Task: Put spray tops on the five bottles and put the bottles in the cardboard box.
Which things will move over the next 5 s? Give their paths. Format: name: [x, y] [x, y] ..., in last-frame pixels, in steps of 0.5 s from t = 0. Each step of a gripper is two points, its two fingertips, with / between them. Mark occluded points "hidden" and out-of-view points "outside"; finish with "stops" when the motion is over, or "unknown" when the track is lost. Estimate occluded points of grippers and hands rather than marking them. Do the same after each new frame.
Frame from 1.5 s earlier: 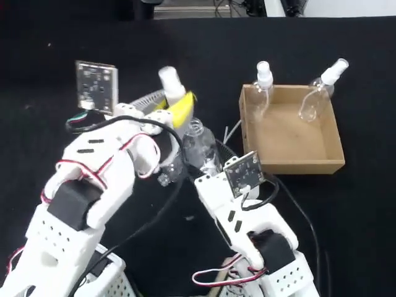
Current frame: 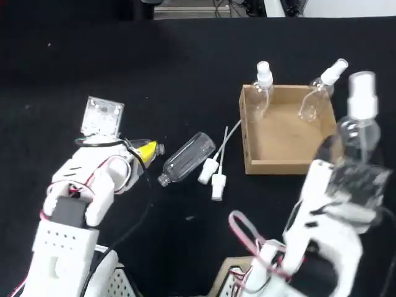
left gripper: [156, 142]/[135, 141] [161, 149]/[137, 146] [165, 155]/[138, 151] [170, 161]/[140, 155] stops

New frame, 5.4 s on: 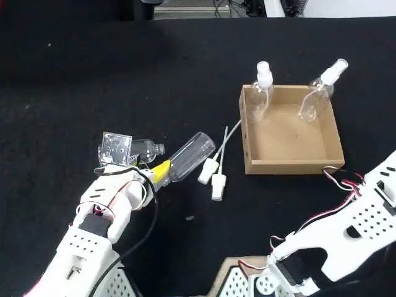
clear plastic bottle: hidden hidden hidden hidden hidden hidden [329, 105] [304, 110] [299, 109] [296, 112] [293, 115]
white spray top: hidden hidden hidden hidden hidden hidden [342, 77] [312, 84] [306, 84] [303, 88] [299, 93]
right gripper: outside outside outside outside outside [362, 94]/[375, 109] [317, 86]/[344, 96] [290, 90]/[321, 94] [285, 89]/[317, 93] [284, 90]/[314, 94] [281, 94]/[310, 97]

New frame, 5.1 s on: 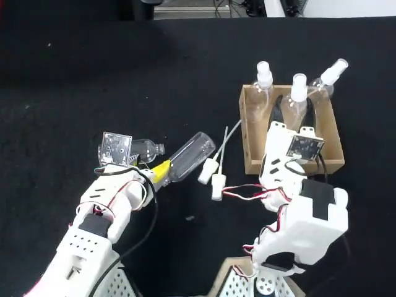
clear plastic bottle: [293, 116] [291, 117] [290, 118] [289, 120] [288, 121] stops
white spray top: [298, 94] [296, 95] [295, 97] [294, 98] [294, 99] [295, 101] stops
right gripper: [280, 95]/[309, 98] [279, 97]/[308, 100] [278, 100]/[306, 103] [277, 102]/[304, 105] [275, 102]/[306, 106] [278, 100]/[312, 105] [278, 102]/[312, 105] [278, 105]/[318, 111] [277, 109]/[324, 118] [279, 115]/[328, 125] [284, 125]/[329, 135]

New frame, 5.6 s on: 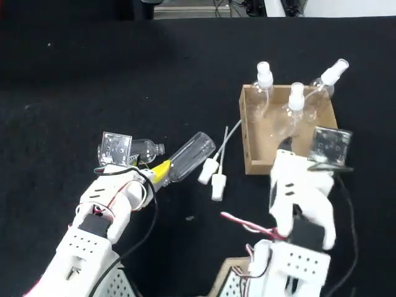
clear plastic bottle: [130, 153] [130, 153] [130, 153] [130, 153] [130, 153] [132, 158] [136, 166] [139, 170] [131, 173] stops
left gripper: [170, 161]/[140, 155] [162, 158]/[131, 154] [153, 151]/[122, 148] [138, 143]/[106, 142] [120, 137]/[89, 138] [113, 141]/[85, 141] [112, 158]/[86, 156] [123, 174]/[96, 169] [96, 178]/[70, 176] [56, 186]/[31, 188] [55, 186]/[30, 189]
right gripper: [290, 137]/[331, 146] [221, 148]/[257, 138] [199, 153]/[232, 137] [199, 157]/[231, 141] [188, 163]/[215, 144] [179, 167]/[203, 147] [179, 168]/[203, 147] [178, 169]/[205, 147] [145, 178]/[167, 155] [119, 182]/[144, 160] [118, 180]/[142, 168]

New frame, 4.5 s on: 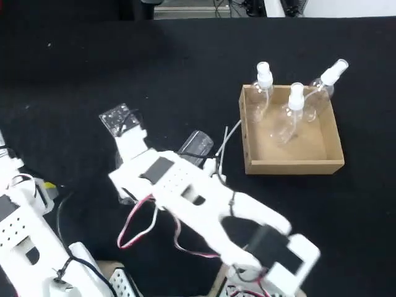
clear plastic bottle: [128, 173] [129, 172] [140, 173] [160, 212] hidden hidden [211, 182] [301, 171] [332, 179] [335, 183] [335, 183]
clear plastic bottle: [189, 158] [189, 158] [189, 158] [189, 158] [189, 158] [189, 158] [189, 158] [189, 158] [189, 158] [189, 158] [184, 150]
white spray top: [215, 160] [215, 160] [215, 160] [215, 160] [215, 160] [215, 160] [215, 160] [215, 160] [215, 160] [215, 160] [208, 151]
left gripper: [56, 186]/[31, 188] [55, 186]/[30, 189] [55, 186]/[30, 189] [58, 188]/[32, 190] [58, 188]/[32, 190] [65, 186]/[39, 187] [103, 188]/[77, 184] [196, 202]/[176, 184] [234, 191]/[213, 174] [228, 182]/[206, 172] [215, 183]/[199, 173]
right gripper: [119, 182]/[144, 160] [118, 180]/[142, 168] [130, 179]/[152, 163] [152, 219]/[165, 197] [158, 212]/[171, 191] [160, 204]/[177, 185] [199, 184]/[220, 171] [290, 161]/[316, 165] [322, 170]/[346, 179] [325, 173]/[349, 183] [325, 173]/[349, 183]

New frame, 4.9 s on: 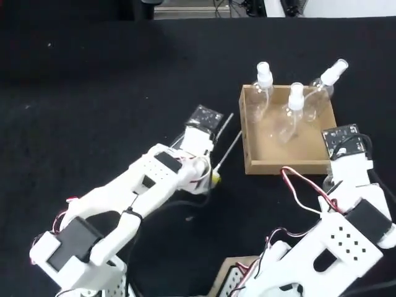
white spray top: [215, 170] [210, 169] [211, 169] [202, 171] [171, 179] [154, 185] [155, 186] [159, 183] [166, 179] [165, 179] [142, 187]
left gripper: [219, 179]/[202, 171] [198, 195]/[187, 181] [215, 177]/[199, 168] [214, 168]/[198, 162] [185, 173]/[172, 168] [158, 181]/[147, 176] [150, 182]/[142, 181] [157, 175]/[151, 181] [160, 170]/[159, 179] [163, 173]/[162, 181] [142, 180]/[140, 188]

